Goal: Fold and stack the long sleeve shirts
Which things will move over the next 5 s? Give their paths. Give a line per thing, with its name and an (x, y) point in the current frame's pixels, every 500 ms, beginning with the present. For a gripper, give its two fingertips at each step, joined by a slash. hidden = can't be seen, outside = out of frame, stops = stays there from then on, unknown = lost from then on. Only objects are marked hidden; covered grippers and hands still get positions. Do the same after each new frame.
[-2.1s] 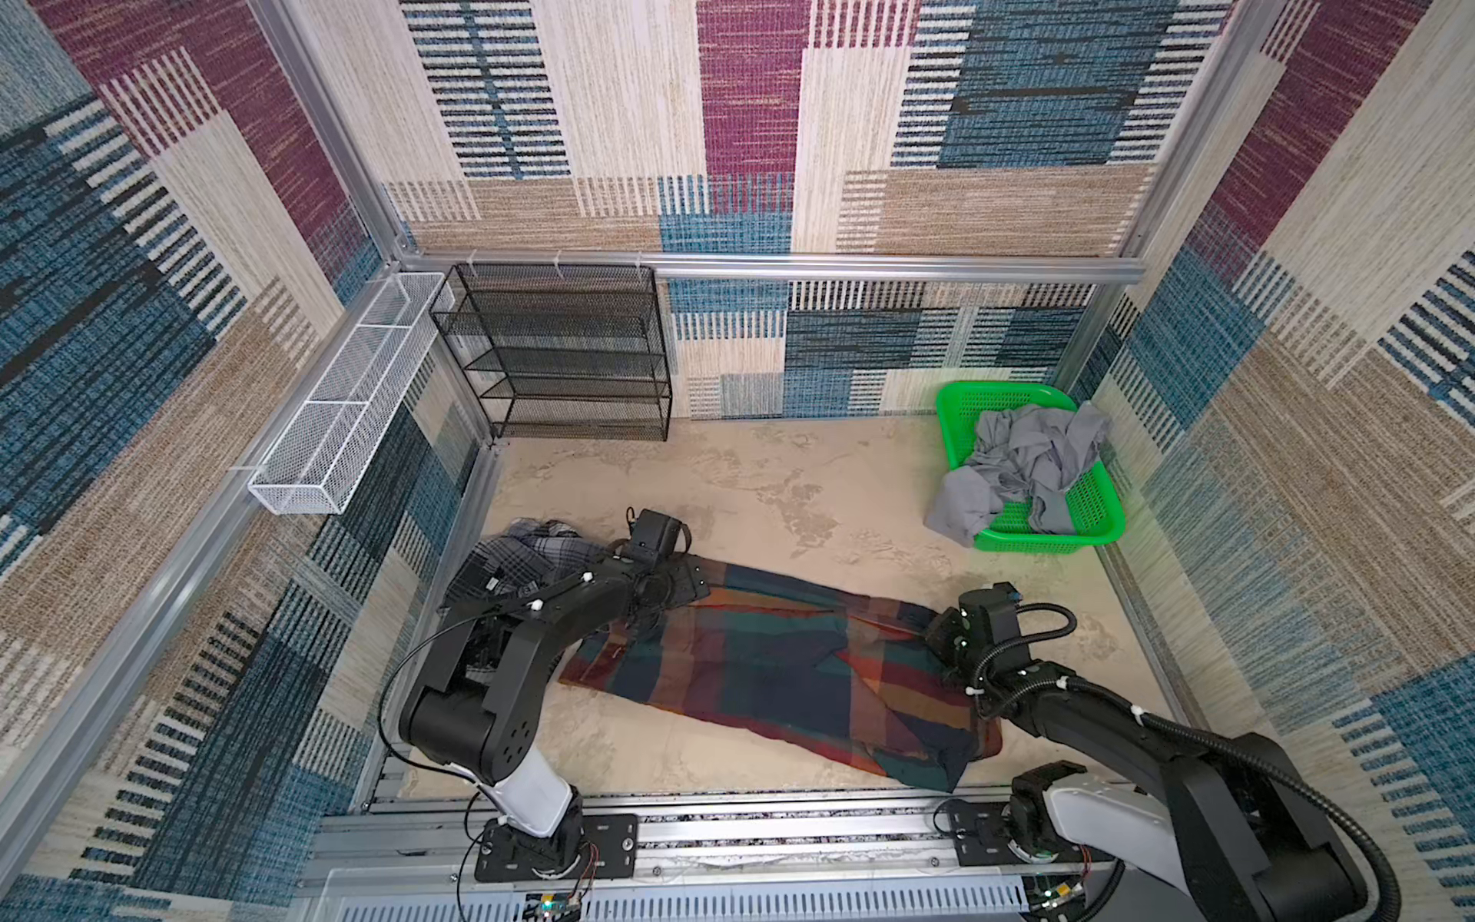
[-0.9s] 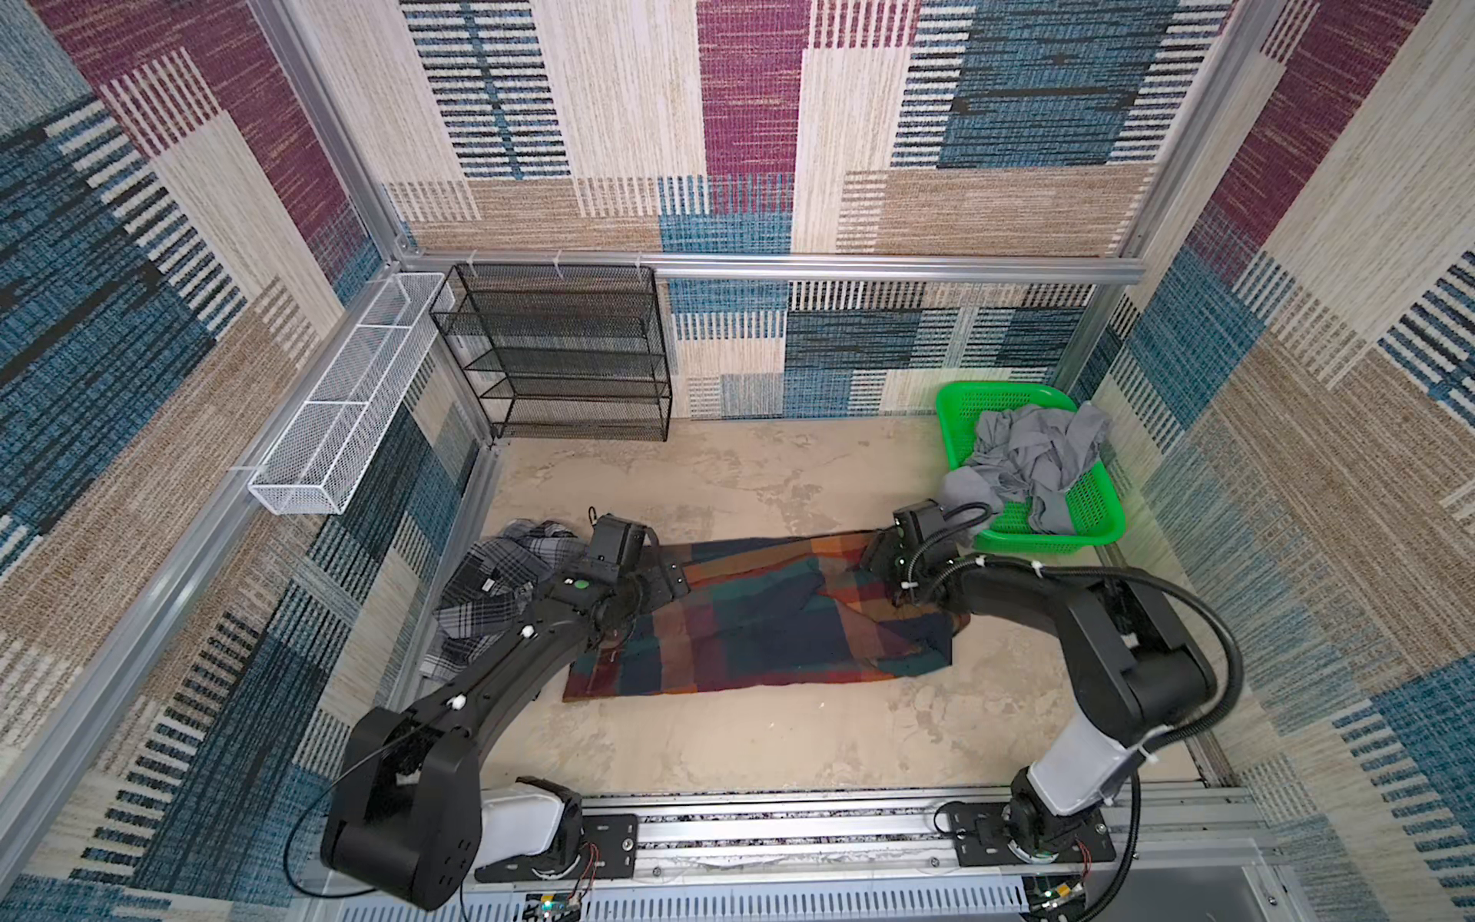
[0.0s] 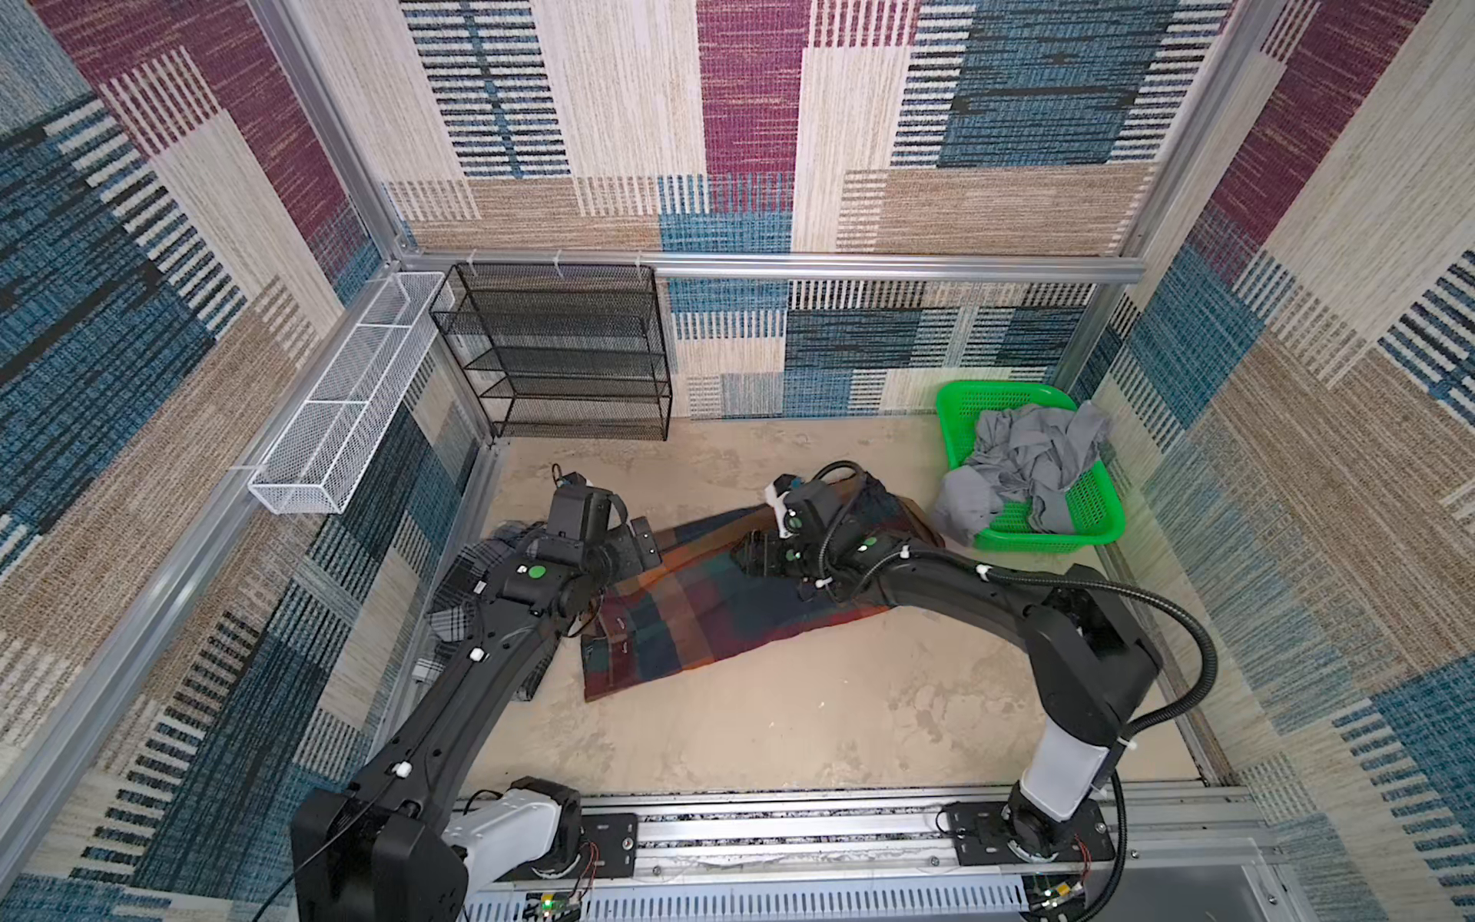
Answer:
multicolor plaid long sleeve shirt: (747, 585) (747, 585) (786, 650) (786, 650) (768, 635) (756, 616) stops
robot's left gripper: (592, 560)/(651, 538) (577, 561)/(635, 538) (586, 574)/(642, 551) (622, 632)/(673, 607) (634, 681)/(683, 656) (655, 714)/(703, 690) (669, 713)/(721, 693) (633, 715)/(693, 707) (658, 722)/(714, 721) (683, 718)/(724, 712) (698, 723)/(719, 719)
robot's right gripper: (733, 553)/(769, 554) (699, 627)/(734, 625) (785, 709)/(819, 697) (861, 653)/(904, 661) (822, 596)/(859, 606) (775, 536)/(808, 540) (811, 550)/(853, 550) (826, 667)/(867, 667) (811, 711)/(846, 717) (801, 718)/(827, 725) (803, 719)/(818, 723)

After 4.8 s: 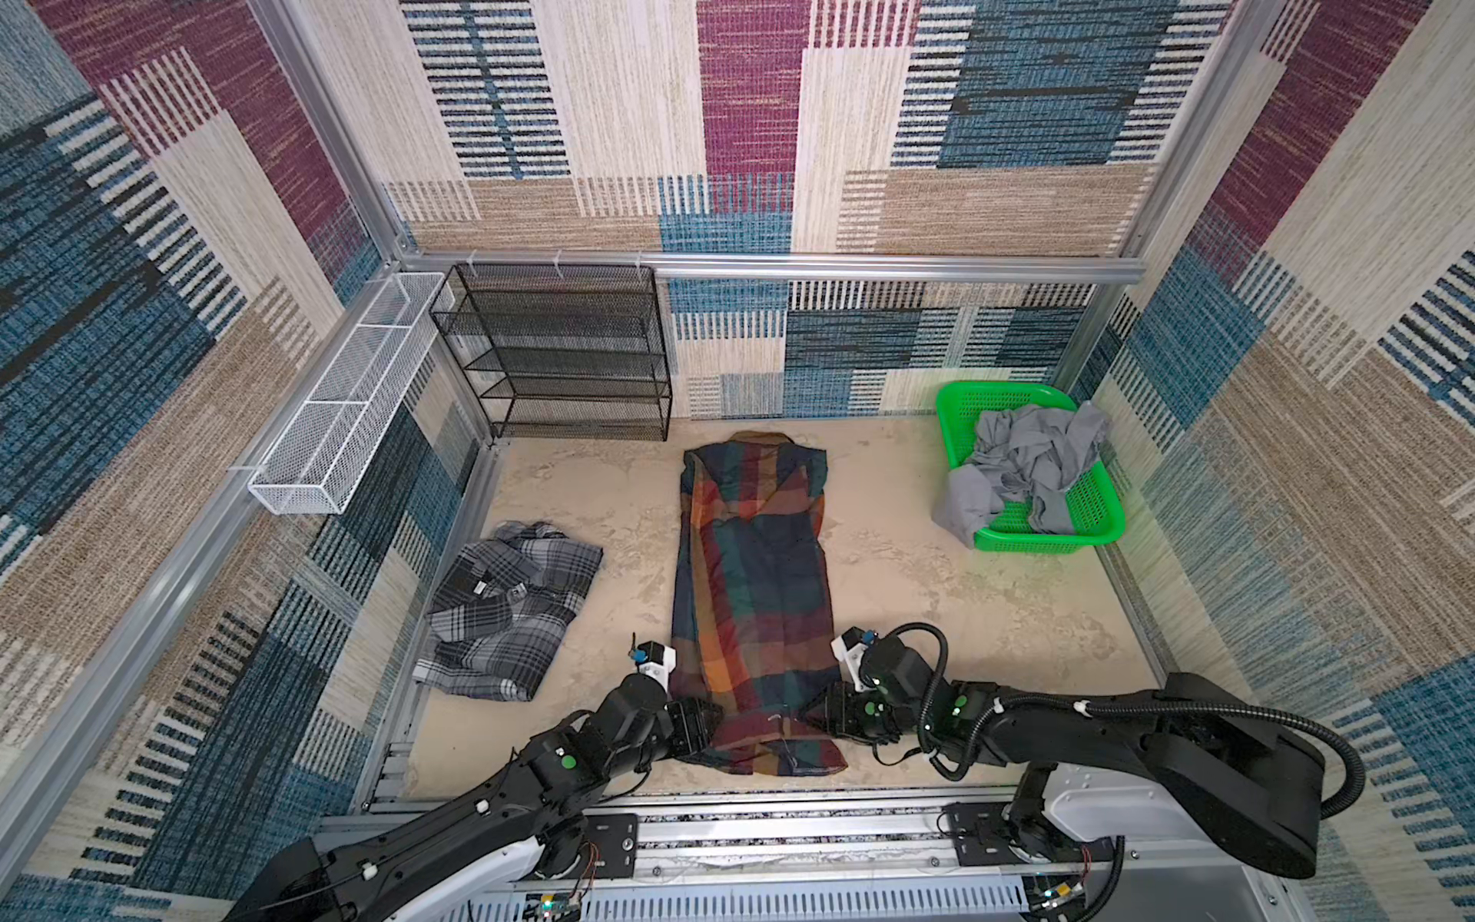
robot's left gripper: (693, 721)/(722, 714) (703, 730)/(712, 727) (708, 731)/(713, 730) (693, 733)/(722, 723) (693, 722)/(716, 713) (699, 727)/(726, 716) (718, 721)/(721, 720) (717, 723)/(719, 723) (719, 707)/(721, 706) (713, 677)/(715, 675) (696, 667)/(698, 665)
robot's right gripper: (799, 717)/(818, 723) (811, 721)/(820, 724) (813, 722)/(816, 723) (814, 722)/(816, 723) (814, 722)/(815, 722) (813, 722)/(814, 722) (811, 722)/(812, 722) (812, 718)/(813, 718) (806, 697)/(807, 697) (795, 667)/(796, 667) (796, 658)/(797, 658)

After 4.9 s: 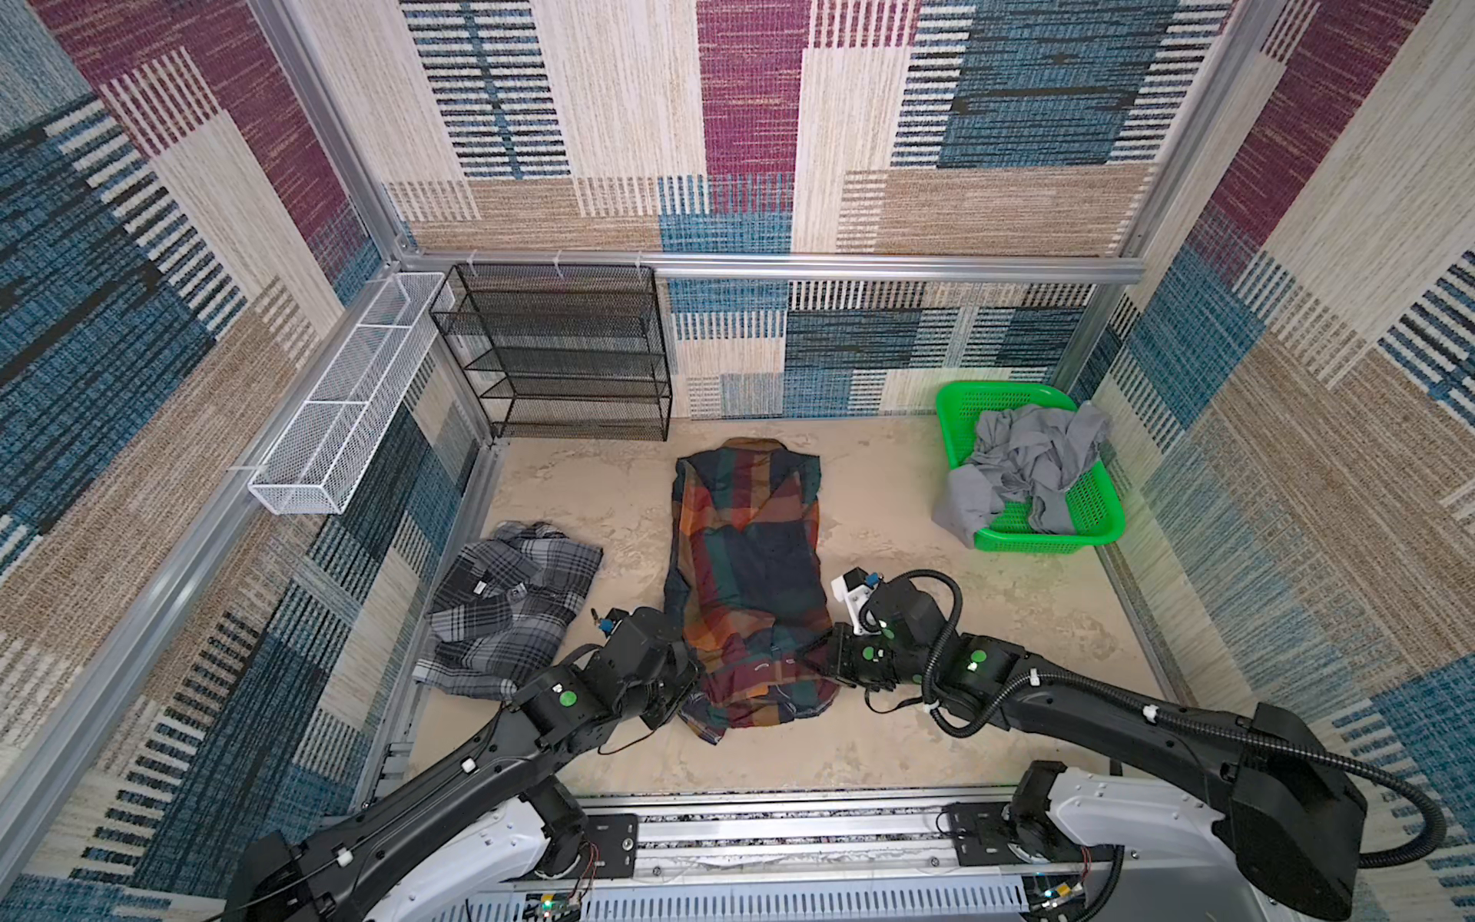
multicolor plaid long sleeve shirt: (749, 590) (749, 583) (756, 632) (756, 615) stops
robot's left gripper: (700, 668)/(702, 665) (700, 662)/(702, 660) (712, 727)/(714, 724) (688, 691)/(690, 689) (691, 679)/(693, 676) (696, 669)/(698, 667) (679, 671)/(698, 640) (655, 658)/(679, 619) (632, 627)/(656, 589) (591, 594)/(618, 559) (541, 597)/(577, 567)
robot's right gripper: (796, 656)/(797, 657) (795, 659)/(796, 660) (793, 727)/(794, 727) (801, 686)/(802, 687) (802, 678)/(803, 679) (805, 672)/(806, 673) (794, 654)/(813, 664) (794, 646)/(834, 653) (801, 627)/(846, 624) (745, 683)/(784, 657) (745, 741)/(775, 691)

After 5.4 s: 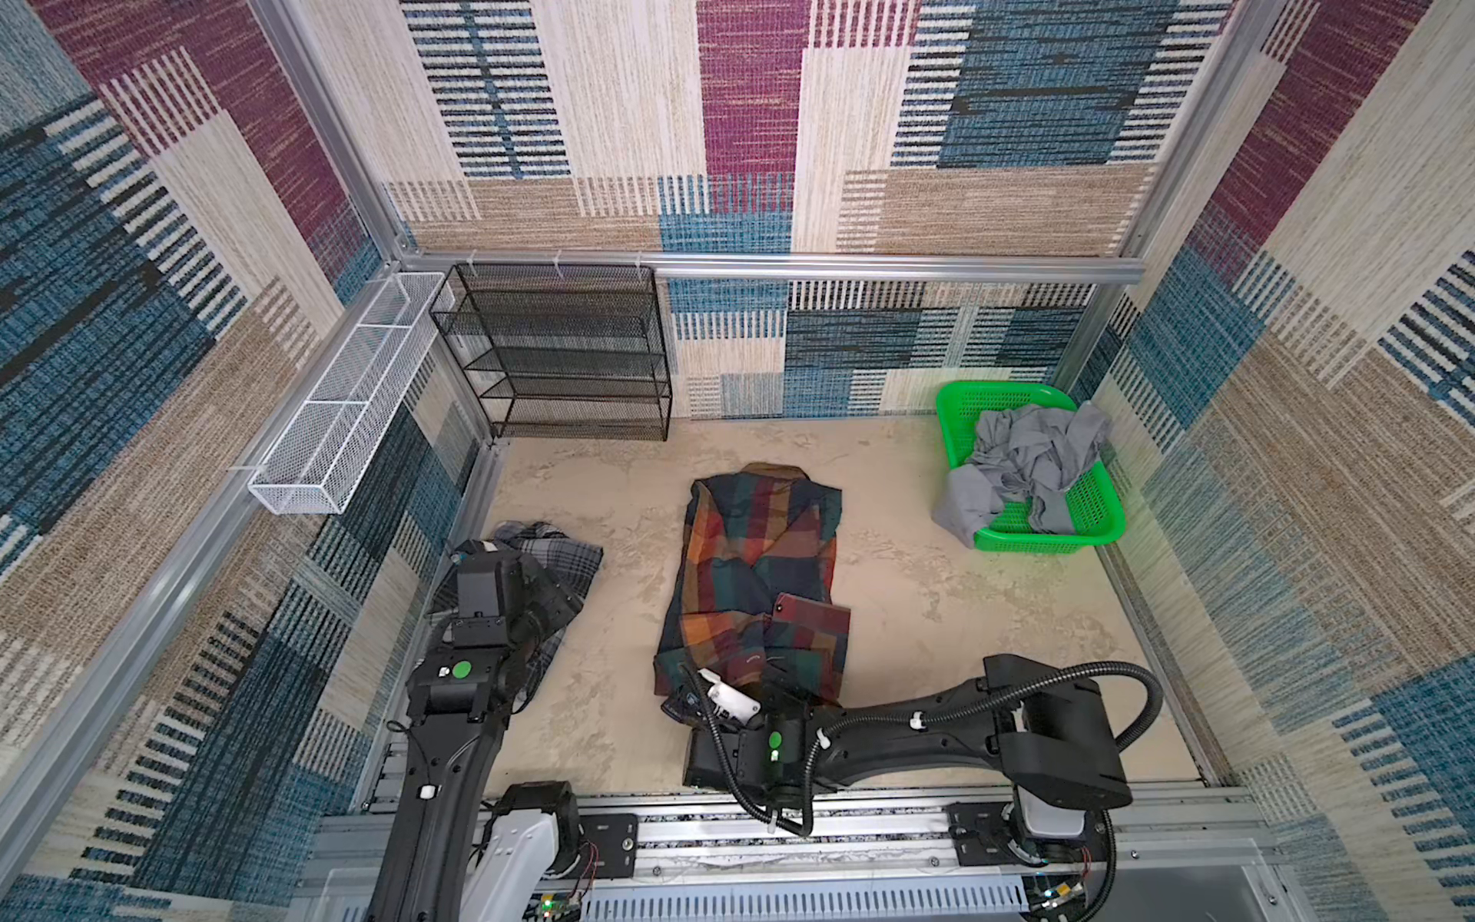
multicolor plaid long sleeve shirt: (754, 606) (754, 604) (751, 602) (754, 594) (754, 590) (754, 590) (754, 590) (754, 590) (750, 577) (751, 565) (753, 564)
robot's left gripper: (528, 612)/(565, 582) (525, 611)/(563, 581) (525, 610)/(563, 580) (531, 600)/(568, 571) (561, 597)/(595, 569) (633, 630)/(666, 609) (669, 645)/(703, 629) (707, 599)/(711, 598) (722, 554)/(728, 552) (700, 541)/(733, 531) (668, 569)/(711, 555)
robot's right gripper: (747, 713)/(774, 666) (748, 660)/(779, 618) (740, 606)/(777, 568) (737, 579)/(773, 545) (742, 550)/(782, 520) (781, 605)/(822, 576) (785, 674)/(823, 655) (786, 624)/(788, 624) (795, 575)/(796, 575) (792, 561)/(796, 561) (771, 538)/(798, 536)

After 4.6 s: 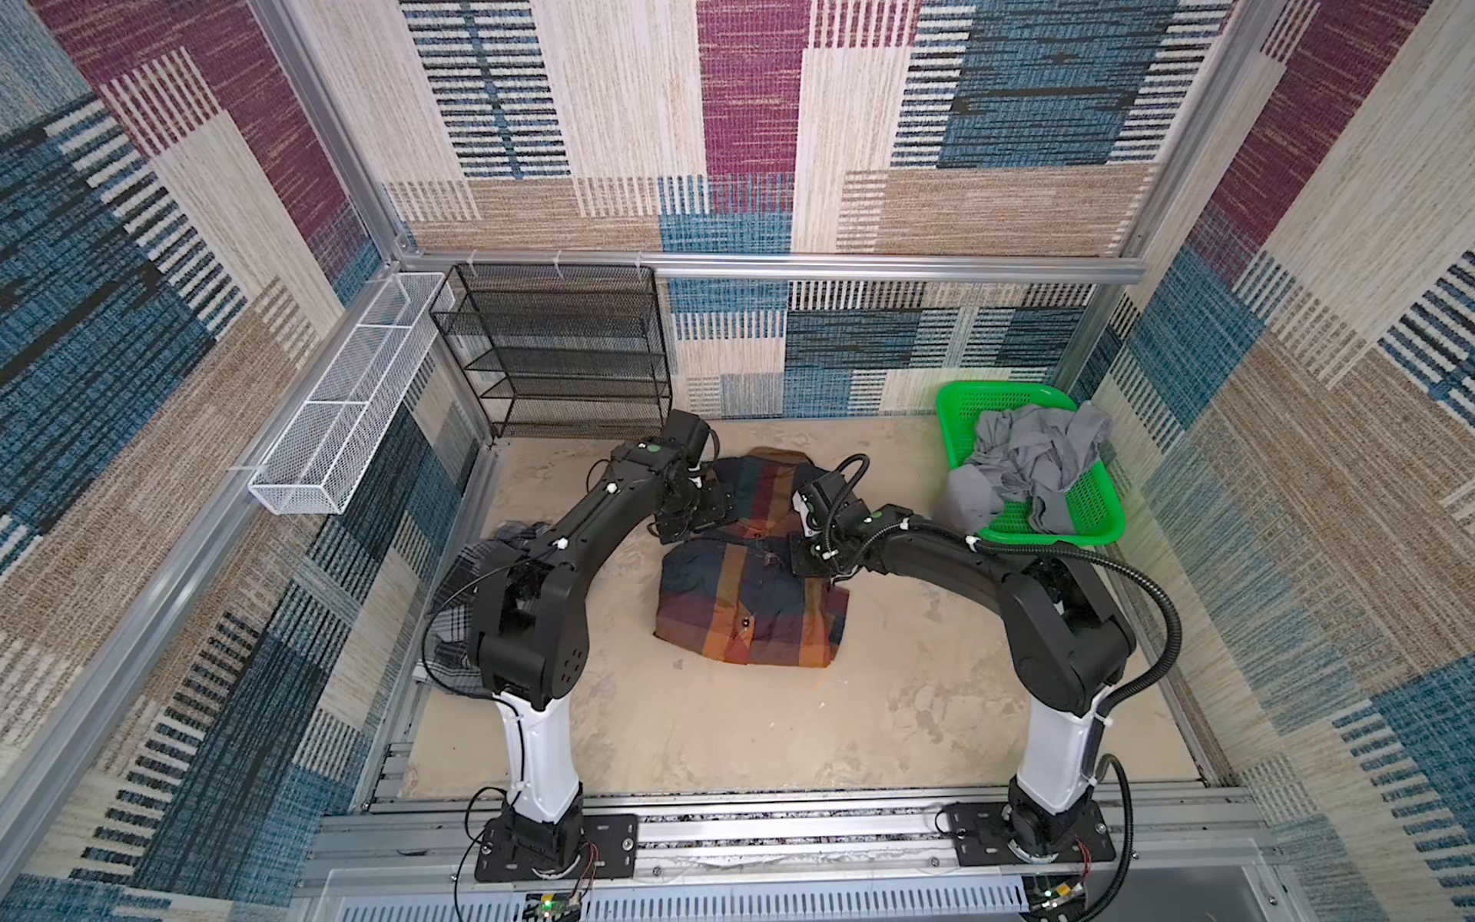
multicolor plaid long sleeve shirt: (751, 562) (754, 565) (754, 563) (762, 624) (767, 659) (767, 659) (767, 659) (767, 661) (766, 669) (749, 667) (724, 677)
robot's left gripper: (692, 534)/(736, 521) (670, 583)/(711, 569) (685, 635)/(720, 616) (659, 703)/(699, 682) (645, 676)/(693, 663) (629, 635)/(672, 615) (603, 611)/(648, 592) (581, 608)/(628, 591) (577, 609)/(625, 592) (573, 608)/(622, 590) (552, 592)/(602, 572)
robot's right gripper: (785, 561)/(798, 561) (762, 544)/(787, 541) (745, 581)/(765, 578) (754, 674)/(775, 664) (763, 639)/(799, 621) (758, 754)/(791, 698) (771, 801)/(787, 730) (779, 791)/(785, 728) (780, 786)/(781, 764) (757, 771)/(757, 767) (721, 757)/(722, 752)

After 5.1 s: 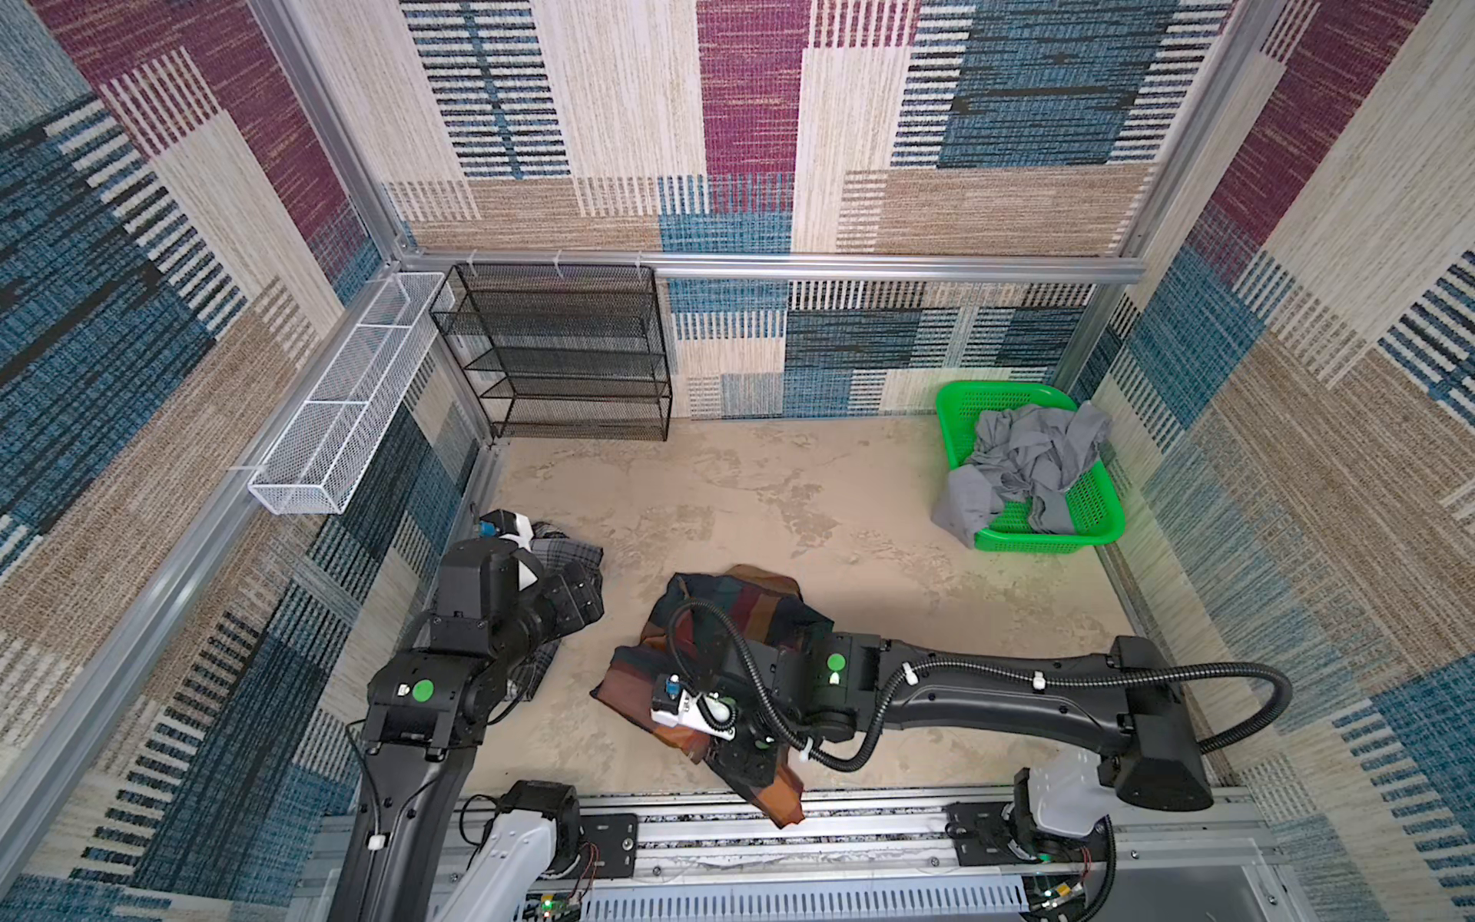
multicolor plaid long sleeve shirt: (719, 680) (705, 675) (697, 665) (694, 646) (700, 614) (703, 592) (710, 592) (708, 590) (709, 583) stops
robot's left gripper: (549, 594)/(599, 574) (537, 610)/(587, 589) (541, 624)/(591, 601) (552, 644)/(600, 621) (580, 653)/(623, 630) (590, 651)/(632, 628) (644, 555)/(682, 537) (656, 537)/(693, 523) (633, 560)/(669, 546) stops
robot's right gripper: (712, 755)/(713, 751) (690, 704)/(691, 701) (685, 680)/(686, 678) (690, 631)/(691, 631) (703, 606)/(704, 606) (719, 583)/(719, 583) (729, 583)/(729, 584) (729, 585)/(729, 586) (729, 582)/(729, 583) (723, 557)/(727, 558) (728, 538)/(743, 541)

